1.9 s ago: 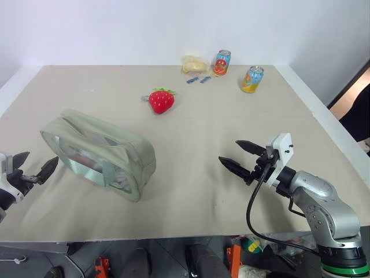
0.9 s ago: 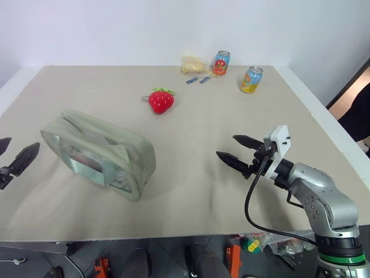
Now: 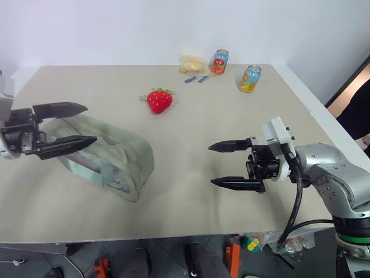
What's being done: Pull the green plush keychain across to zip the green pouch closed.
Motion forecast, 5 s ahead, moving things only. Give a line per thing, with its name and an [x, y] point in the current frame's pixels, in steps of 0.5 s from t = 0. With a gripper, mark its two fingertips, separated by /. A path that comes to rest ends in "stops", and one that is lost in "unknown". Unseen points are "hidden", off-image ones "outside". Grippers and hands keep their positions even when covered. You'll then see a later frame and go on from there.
green zippered pouch: [99, 155] [99, 155] [100, 155] [112, 152] [148, 142] [160, 145] [167, 147] [168, 148] [168, 148] [168, 148] [185, 139]
green plush keychain: hidden hidden hidden hidden hidden hidden hidden [120, 131] [120, 131] [120, 131] [130, 141]
left gripper: [87, 108]/[97, 138] [99, 141]/[95, 178] [110, 148]/[107, 173] [121, 143]/[126, 152] [165, 126]/[170, 137] [178, 122]/[182, 138] [171, 111]/[175, 138] [150, 124]/[158, 156] [148, 143]/[159, 175] [154, 145]/[164, 177] [157, 147]/[167, 177]
right gripper: [208, 148]/[210, 181] [213, 149]/[213, 181] [210, 149]/[210, 181] [210, 147]/[207, 178] [210, 142]/[204, 172] [214, 138]/[204, 166] [214, 135]/[203, 161] [218, 130]/[206, 155] [214, 135]/[205, 153] [214, 144]/[208, 149] [231, 121]/[227, 126]

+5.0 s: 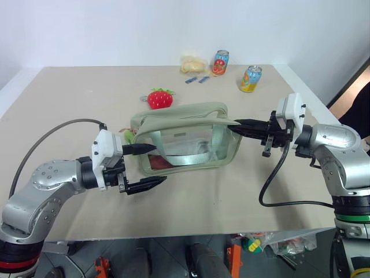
green zippered pouch: [185, 139] [186, 142] [186, 144] [184, 143] stops
green plush keychain: [130, 141] [131, 142] [132, 143] [130, 144] [131, 143] [127, 138] [135, 107] [169, 89] [172, 104] [172, 108] [172, 110]
left gripper: [157, 147]/[167, 177] [148, 142]/[161, 170] [131, 135]/[148, 157] [115, 133]/[133, 142] [124, 138]/[135, 143] [125, 136]/[129, 139] [131, 101]/[133, 105] [165, 81]/[168, 86] [170, 96]/[172, 101] [147, 107]/[158, 122] [136, 122]/[148, 136]
right gripper: [231, 121]/[227, 126] [233, 130]/[228, 135] [234, 135]/[228, 140] [230, 132]/[225, 138] [229, 133]/[224, 139] stops

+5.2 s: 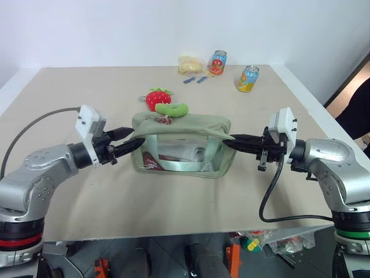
green zippered pouch: [183, 145] [186, 145] [185, 147] [188, 150] [190, 152] [191, 152] [191, 152] [190, 148] [196, 141] [196, 133] [203, 130]
green plush keychain: [172, 110] hidden hidden hidden hidden hidden hidden [177, 98] [185, 85] [192, 78] [193, 67]
left gripper: [134, 129]/[145, 139] [143, 129]/[147, 133] [143, 137]/[146, 140] [146, 136]/[150, 139] [148, 135]/[152, 138] [150, 134]/[153, 137] [150, 134]/[154, 137] [150, 131]/[153, 134] [154, 124]/[157, 127] [154, 117]/[157, 120] [161, 117]/[164, 120]
right gripper: [228, 135]/[223, 141] [232, 137]/[222, 157] [232, 64]/[216, 89] [195, 94]/[191, 118] [179, 113]/[183, 132] [173, 124]/[180, 133] [175, 127]/[176, 131] [182, 96]/[179, 103] [191, 80]/[188, 87] [199, 73]/[196, 81] [202, 61]/[199, 69]

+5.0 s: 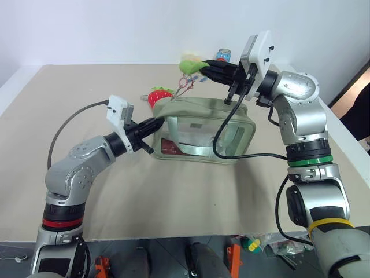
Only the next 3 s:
green zippered pouch: [203, 130] [202, 130] [201, 127] [202, 127] [202, 127] [200, 131] [197, 136]
green plush keychain: [193, 67] [212, 72] [249, 81] [265, 108] [258, 132] hidden [240, 161]
left gripper: [161, 117]/[164, 120] [160, 119]/[163, 122] [160, 118]/[163, 121] [161, 117]/[164, 120] [162, 117]/[164, 120] [159, 114]/[168, 120] [154, 108]/[173, 120]
right gripper: [202, 61]/[199, 69] [221, 68]/[217, 75] [257, 78]/[254, 85] [270, 107]/[267, 112] [256, 136]/[253, 140] [253, 131]/[245, 141] [259, 116]/[244, 136]

